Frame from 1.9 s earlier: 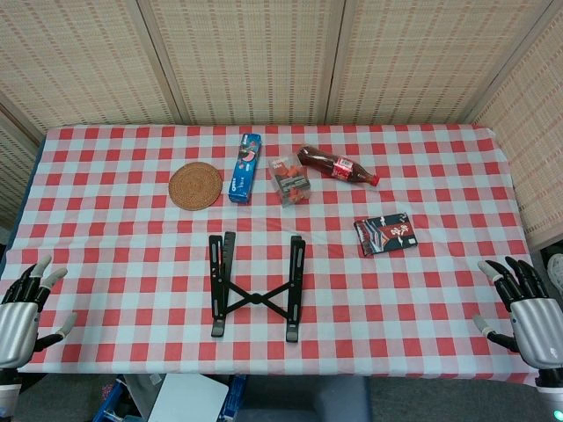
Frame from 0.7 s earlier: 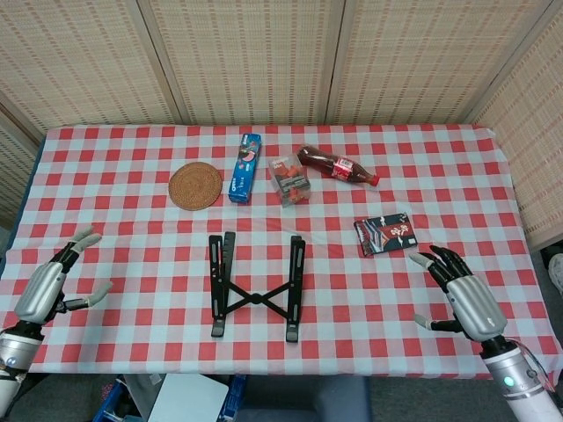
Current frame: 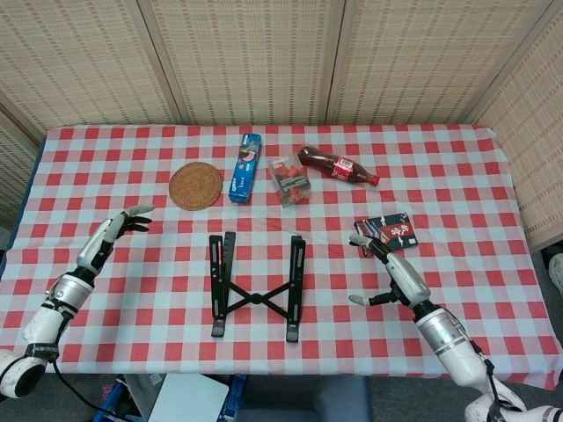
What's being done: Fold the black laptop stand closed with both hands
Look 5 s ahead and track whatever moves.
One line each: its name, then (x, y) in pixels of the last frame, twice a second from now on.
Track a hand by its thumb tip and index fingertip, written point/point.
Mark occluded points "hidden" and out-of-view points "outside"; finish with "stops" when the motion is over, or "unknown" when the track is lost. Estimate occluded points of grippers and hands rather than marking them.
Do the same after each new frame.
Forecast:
black folding laptop stand: (257, 287) (257, 287) (257, 287) (252, 289) (250, 295) (251, 300) stops
left robot hand: (121, 216)/(153, 208) (142, 207)/(177, 211) (161, 211)/(200, 227) (168, 216)/(209, 238) (155, 236)/(206, 265) (135, 274)/(192, 307) (138, 277)/(194, 312) (141, 276)/(195, 311) (142, 276)/(197, 311) (140, 277)/(193, 306) (141, 276)/(195, 284)
right robot hand: (349, 297)/(350, 236) (319, 294)/(320, 238) (297, 293)/(296, 239) (289, 303)/(287, 250) (289, 330)/(274, 270) (294, 364)/(270, 300) (291, 358)/(269, 297) (291, 360)/(274, 302) (292, 357)/(276, 304) (293, 356)/(276, 301) (295, 353)/(276, 291)

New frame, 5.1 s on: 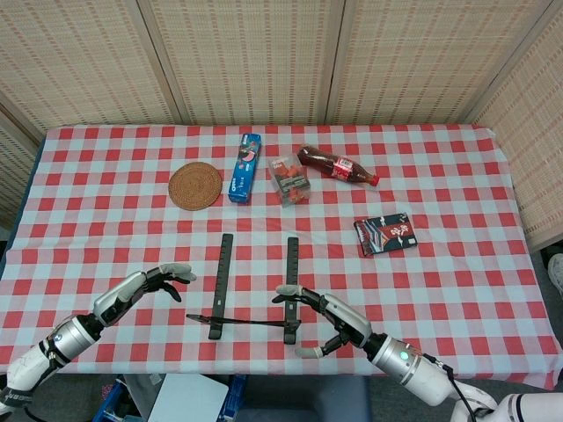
left robot hand: (141, 275)/(195, 279) (165, 272)/(216, 283) (186, 271)/(230, 288) (188, 277)/(230, 297) (186, 290)/(219, 290) (172, 318)/(190, 285) (158, 333)/(174, 301) (168, 346)/(183, 322) (192, 338)/(200, 319) (206, 338)/(213, 320) (211, 337)/(216, 323)
right robot hand: (296, 352)/(276, 289) (301, 348)/(283, 285) (306, 345)/(288, 282) (306, 343)/(290, 281) (307, 342)/(291, 279) (308, 340)/(291, 277) (309, 337)/(293, 273) (312, 335)/(296, 271) (314, 334)/(299, 270) (316, 333)/(302, 268) (318, 332)/(305, 268)

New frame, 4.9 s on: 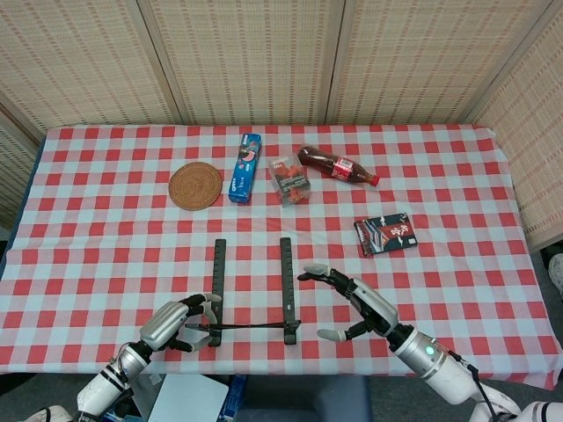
left robot hand: (211, 338)/(216, 323) (212, 335)/(216, 323) (208, 333)/(212, 324) (207, 332)/(209, 323) (206, 331)/(208, 323) (205, 331)/(210, 319) (205, 331)/(210, 319) (205, 331)/(210, 319) (204, 331)/(209, 319) (203, 331)/(208, 320) (199, 333)/(211, 308)
right robot hand: (318, 332)/(304, 268) (319, 331)/(306, 266) (319, 331)/(306, 266) (319, 332)/(306, 267) (325, 333)/(312, 273) (321, 334)/(313, 302) (298, 331)/(295, 315) (290, 331)/(291, 317) (289, 331)/(290, 319) (285, 330)/(289, 320) (293, 337)/(291, 316)

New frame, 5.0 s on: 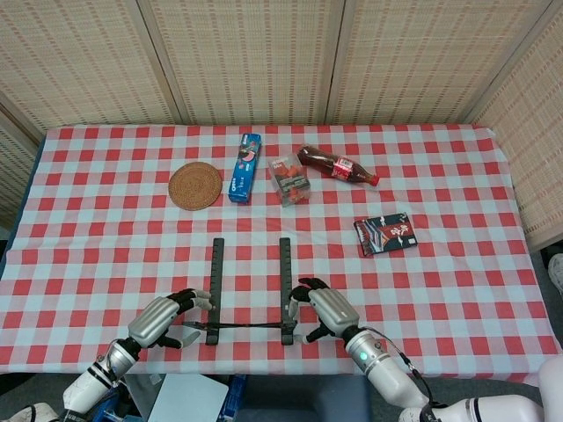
black folding laptop stand: (248, 303) (248, 302) (249, 296) stops
left robot hand: (199, 333)/(211, 308) (185, 329)/(195, 286) (168, 319)/(176, 270) (159, 306)/(170, 259) (172, 290)/(192, 249) (190, 279)/(215, 242) (198, 278)/(222, 242) (202, 280)/(225, 244) (205, 281)/(227, 245) (211, 284)/(233, 248) (218, 289)/(240, 251)
right robot hand: (293, 337)/(291, 316) (278, 327)/(275, 274) (280, 303)/(284, 237) (296, 287)/(296, 224) (306, 304)/(280, 255) (298, 314)/(260, 284) (289, 308)/(254, 285) (284, 308)/(249, 288) (280, 309)/(245, 289) (276, 309)/(241, 289) (270, 309)/(232, 288)

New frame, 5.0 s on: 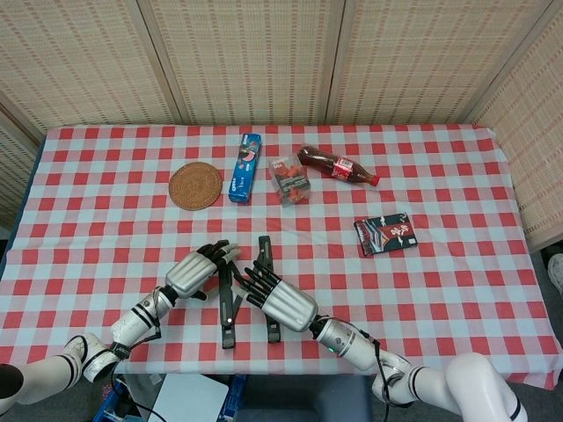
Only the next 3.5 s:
left robot hand: (218, 289)/(240, 251) (222, 294)/(247, 255) (196, 280)/(213, 237) (180, 276)/(195, 233) (170, 274)/(184, 232) (168, 275)/(181, 232) (171, 277)/(185, 234) (167, 273)/(179, 229)
right robot hand: (270, 309)/(232, 288) (261, 316)/(223, 291) (258, 324)/(220, 308) (256, 324)/(222, 315) (258, 323)/(220, 317) (258, 323)/(219, 318) (261, 318)/(228, 316) (262, 307)/(230, 297)

